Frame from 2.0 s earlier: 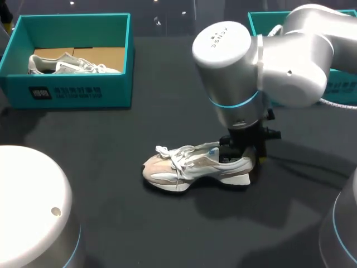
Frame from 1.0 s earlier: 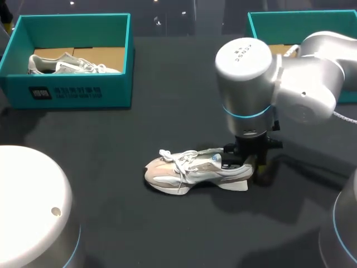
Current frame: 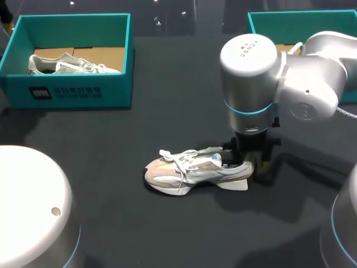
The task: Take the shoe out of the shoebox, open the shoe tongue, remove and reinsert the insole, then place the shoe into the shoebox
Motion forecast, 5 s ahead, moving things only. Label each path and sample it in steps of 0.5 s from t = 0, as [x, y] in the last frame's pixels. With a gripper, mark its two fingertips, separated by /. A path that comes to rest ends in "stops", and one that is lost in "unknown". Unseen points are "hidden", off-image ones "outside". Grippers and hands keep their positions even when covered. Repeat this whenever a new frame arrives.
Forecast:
robot's right gripper: [243, 167]/[260, 165] [231, 152]/[263, 149] [246, 141]/[275, 130] [283, 148]/[300, 131] [301, 159]/[302, 137] [309, 170]/[309, 145] [309, 175]/[308, 150] [301, 177]/[300, 152] [283, 180]/[283, 155] [267, 180]/[266, 155] [254, 182]/[254, 156]

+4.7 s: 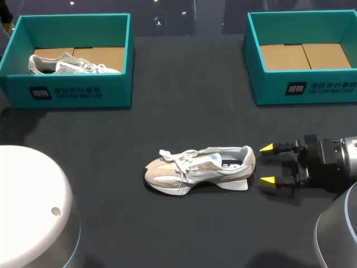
robot's left gripper: [7, 31]/outside [7, 31]/outside [7, 31]/outside [7, 31]/outside [7, 31]/outside [7, 31]/outside [7, 31]/outside [12, 33]/outside [30, 49]/outside [36, 50]/[10, 65] [59, 71]/[51, 90]
robot's right gripper: [261, 181]/[261, 155] [250, 182]/[249, 156] [240, 183]/[239, 157] [235, 184]/[234, 158] stops

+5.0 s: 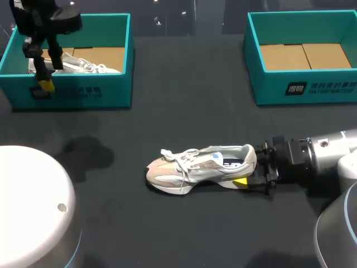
robot's left gripper: [59, 71]/[51, 90] [59, 76]/[71, 96] [88, 94]/[117, 111] [94, 109]/[129, 121] [135, 118]/[171, 123] [150, 117]/[185, 123] [175, 131]/[209, 136] [182, 139]/[216, 143] [196, 151]/[227, 153] [196, 156]/[225, 160] [194, 159]/[218, 165]

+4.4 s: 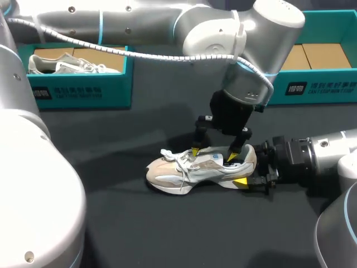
robot's left gripper: [196, 155]/[226, 158] [194, 159]/[220, 164] [194, 160]/[211, 164] [198, 158]/[215, 164] [209, 159]/[210, 160] [197, 153]/[198, 154] [173, 152]/[174, 152] [164, 164]/[165, 164] [140, 165]/[160, 165] [142, 149]/[174, 152] [167, 125]/[192, 132]

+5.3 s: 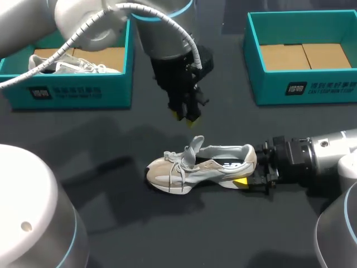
robot's left gripper: [182, 120]/[193, 126] [198, 121]/[198, 121] [219, 135]/[219, 135] [219, 143]/[219, 143] [222, 150]/[222, 150] [222, 156]/[222, 156] [218, 165]/[218, 165] [214, 173]/[214, 174] [214, 170]/[213, 180] [213, 169]/[212, 177] [212, 170]/[212, 171]

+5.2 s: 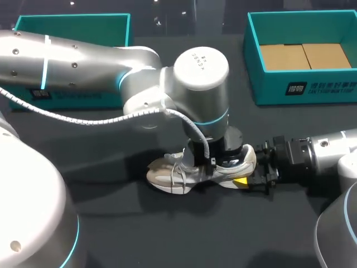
black and blue insole: [202, 169] [200, 164] [203, 159] [211, 157] [215, 157] [215, 158] [216, 157] [216, 156] [222, 153] [233, 146] [235, 142]
robot's left gripper: [210, 169]/[210, 170] [206, 165]/[206, 166] [211, 156]/[212, 157] [223, 154]/[223, 155] [230, 145]/[232, 158] [228, 146]/[231, 162] [229, 148]/[232, 162] [231, 150]/[233, 159] [238, 149]/[238, 151] [246, 141]/[247, 143] [255, 135]/[255, 137]

